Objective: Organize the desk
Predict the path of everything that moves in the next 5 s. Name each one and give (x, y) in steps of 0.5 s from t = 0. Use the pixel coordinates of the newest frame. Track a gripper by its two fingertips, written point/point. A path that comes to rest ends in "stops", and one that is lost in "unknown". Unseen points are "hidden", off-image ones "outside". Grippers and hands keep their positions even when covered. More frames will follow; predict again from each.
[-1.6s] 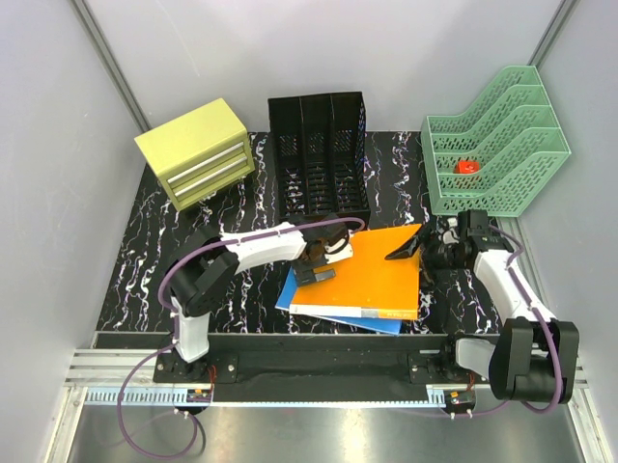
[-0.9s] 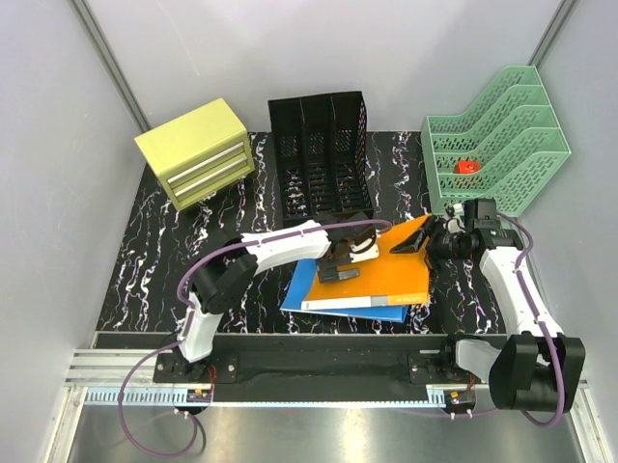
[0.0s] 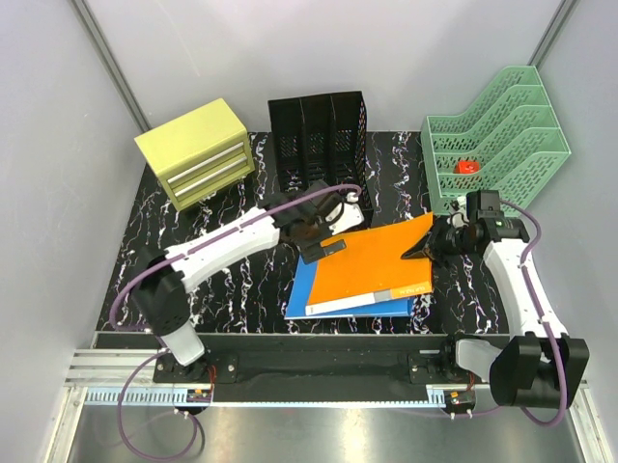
orange folder: (372, 265) (366, 267) (364, 268) (365, 269) (369, 265) (397, 217) (389, 156) (365, 119) (375, 123) (389, 133) (384, 137)
blue folder: (351, 276) (347, 275) (345, 275) (345, 276) (347, 287) stops
robot's left gripper: (301, 223)/(314, 255) (285, 257)/(294, 288) (291, 260)/(301, 289) (292, 260)/(301, 289) (293, 260)/(302, 289) (259, 196)/(281, 222) (243, 212)/(266, 235) (241, 219)/(265, 241) (241, 221)/(264, 243) (241, 223)/(264, 244) (241, 227)/(264, 248)
robot's right gripper: (403, 257)/(406, 261) (396, 254)/(398, 258) (396, 260)/(398, 263) (398, 263)/(401, 266) (400, 259)/(403, 262) (420, 207)/(424, 210) (426, 162)/(430, 163) (370, 116)/(375, 114) (385, 119)/(391, 117) (408, 139)/(413, 137) (392, 148)/(398, 147)

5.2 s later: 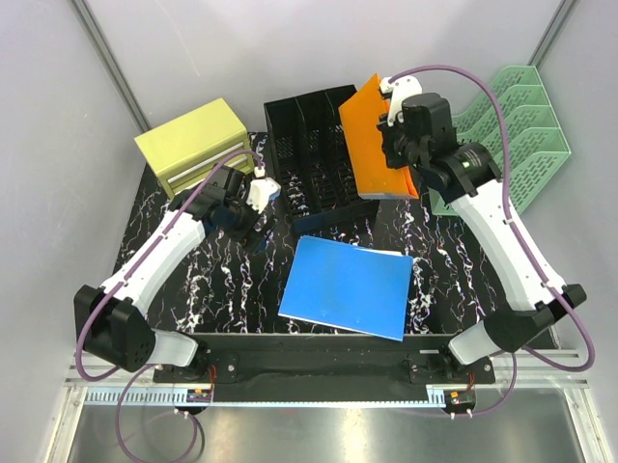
orange folder: (379, 140) (367, 143) (357, 147) (357, 143) (358, 142) (357, 140) (356, 131) (361, 148) (364, 150) stops
robot's left gripper: (241, 227)/(264, 248) (238, 229)/(262, 250) (238, 227)/(261, 249) (237, 227)/(261, 248) (237, 226)/(261, 248) (237, 226)/(261, 247) (237, 227)/(261, 248) (237, 227)/(261, 248) (236, 226)/(260, 248) (242, 236)/(263, 259) (260, 238)/(277, 263)
robot's right gripper: (384, 147)/(390, 145) (371, 148)/(376, 146) (356, 147)/(360, 145) (354, 161)/(389, 152) (370, 177)/(406, 171) (375, 180)/(376, 180) (372, 157)/(374, 157) (376, 169)/(377, 169) (370, 179)/(404, 180) (388, 257)/(418, 272) (392, 286)/(420, 305)

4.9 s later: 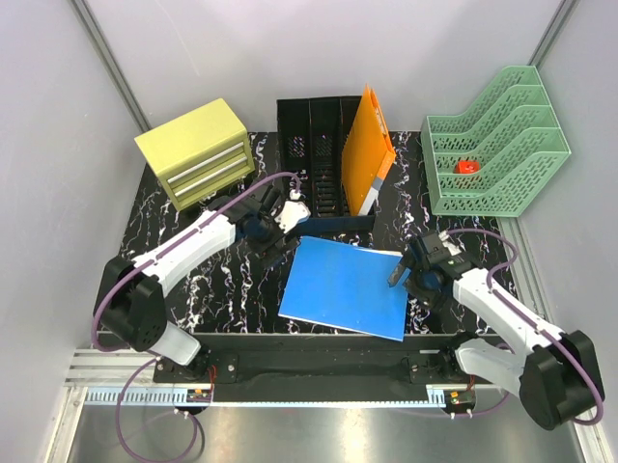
blue folder: (347, 287) (334, 284) (318, 285) (310, 287) (311, 286) (299, 283) (288, 282) (287, 282) (287, 282) (286, 282) (282, 290)
robot's left gripper: (259, 238)/(277, 264) (257, 235)/(275, 261) (246, 251)/(262, 278) (218, 261)/(234, 289) (228, 264)/(243, 290) (230, 248)/(245, 275) (252, 234)/(269, 259) (209, 241)/(232, 264) (204, 258)/(225, 281) (204, 256)/(225, 279) (207, 252)/(227, 275)
robot's right gripper: (392, 285)/(420, 305) (383, 271)/(408, 291) (346, 249)/(367, 267) (349, 259)/(371, 277) (349, 262)/(371, 280) (339, 263)/(362, 279) (329, 276)/(352, 289) (328, 254)/(351, 266) (330, 243)/(352, 254) (321, 237)/(343, 246) (319, 263)/(333, 266)

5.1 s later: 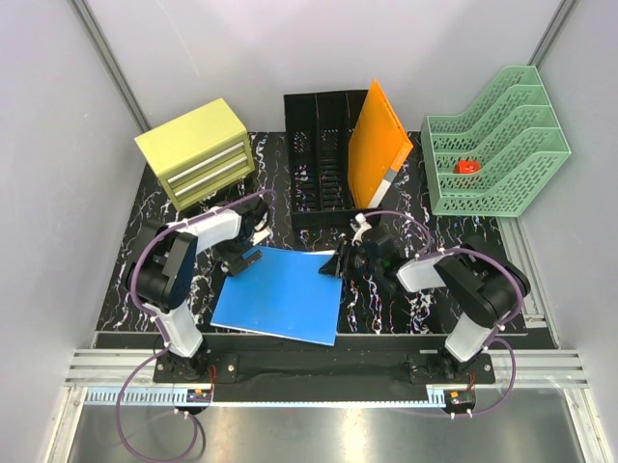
blue folder: (280, 294) (284, 308) (313, 230) (336, 184) (335, 176) (322, 173) (322, 172) (325, 172) (326, 168) (324, 160) (319, 153)
robot's left gripper: (208, 251)/(227, 275) (216, 244)/(235, 268) (205, 195)/(236, 210) (205, 229)/(234, 241) (203, 229)/(232, 242) (203, 230)/(232, 243) stops
robot's right gripper: (322, 274)/(329, 275) (328, 286)/(328, 286) (339, 200)/(339, 200) (354, 146)/(354, 146) (347, 149)/(347, 149) (324, 150)/(332, 149) (314, 165)/(349, 157) (329, 190)/(362, 185) (334, 218)/(351, 218) (346, 209)/(347, 209) (341, 185)/(343, 185)

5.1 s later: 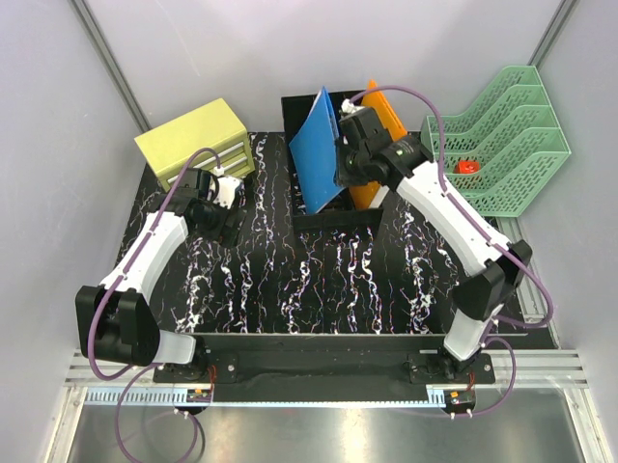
orange folder: (378, 145) (378, 145) (378, 145) (378, 145) (379, 144) (379, 143) (378, 143) (376, 144) (369, 143) (370, 127) (367, 120)
blue folder: (318, 151) (317, 151) (317, 150) (317, 150) (315, 148) (309, 143) (311, 147) (311, 148) (302, 140) (304, 128) (300, 122)
black mesh file holder: (333, 160) (333, 160) (333, 160) (333, 160) (333, 161) (331, 160) (330, 159) (330, 159) (326, 153) (328, 140) (325, 132)
robot's left gripper: (208, 231)/(236, 244) (209, 231)/(238, 244) (211, 232)/(239, 245) (211, 232)/(239, 245) (211, 232)/(239, 245) (211, 235)/(239, 247) (211, 235)/(239, 248) (211, 234)/(239, 246) (212, 216)/(241, 229) (206, 223)/(235, 234) (207, 224)/(235, 235)
robot's right gripper: (336, 180)/(343, 180) (322, 168)/(347, 167) (330, 191)/(355, 189) (329, 186)/(339, 184) (333, 177)/(338, 176) (323, 162)/(328, 162) (312, 183)/(346, 176) (325, 228)/(357, 221) (302, 226)/(330, 219) (320, 206)/(347, 203) (308, 198)/(335, 196)

